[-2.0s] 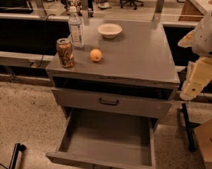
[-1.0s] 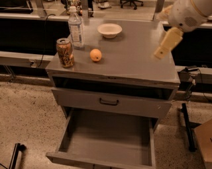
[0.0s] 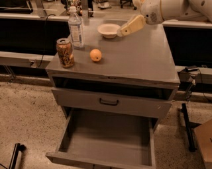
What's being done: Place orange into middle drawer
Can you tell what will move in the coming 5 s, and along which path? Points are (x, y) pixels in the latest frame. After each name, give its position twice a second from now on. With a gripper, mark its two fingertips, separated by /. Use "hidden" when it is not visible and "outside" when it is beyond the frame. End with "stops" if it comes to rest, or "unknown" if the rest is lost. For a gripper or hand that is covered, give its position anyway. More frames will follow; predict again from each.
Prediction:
orange: (96, 55) (96, 55) (96, 55) (96, 55) (96, 55) (96, 55) (96, 53) (99, 51) (104, 48) (108, 44) (109, 49)
robot gripper with yellow fingers: (118, 34)/(133, 1) (111, 47)/(128, 20) (103, 59)/(121, 36) (97, 62)/(114, 40) (92, 62)/(109, 41) (90, 61)/(104, 43) (89, 56)/(97, 47) (92, 54)/(99, 45) (96, 51)/(104, 41) (101, 48)/(109, 37) (102, 53)/(110, 42)

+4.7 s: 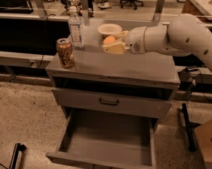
orange: (110, 43) (109, 52) (108, 61) (109, 80) (111, 92) (110, 103) (109, 114) (111, 120) (110, 121) (112, 133) (114, 139)
robot gripper with yellow fingers: (102, 47)/(111, 36) (102, 56)/(110, 45) (101, 65)/(109, 54) (102, 83)/(109, 72) (104, 97)/(110, 85) (104, 108)/(108, 96) (103, 119)/(107, 107) (105, 126)/(108, 114) (104, 127)/(107, 114) (107, 139)/(109, 127) (109, 145)/(111, 133)

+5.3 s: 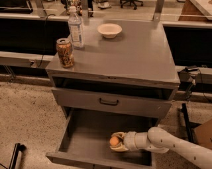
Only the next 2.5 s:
orange: (115, 141) (116, 144) (116, 145) (116, 146) (116, 148) (116, 147)
robot gripper with yellow fingers: (110, 147)/(112, 135) (111, 149)/(113, 138) (111, 150)/(113, 139) (111, 152)/(114, 137) (112, 158)/(117, 132) (116, 159)/(122, 128)

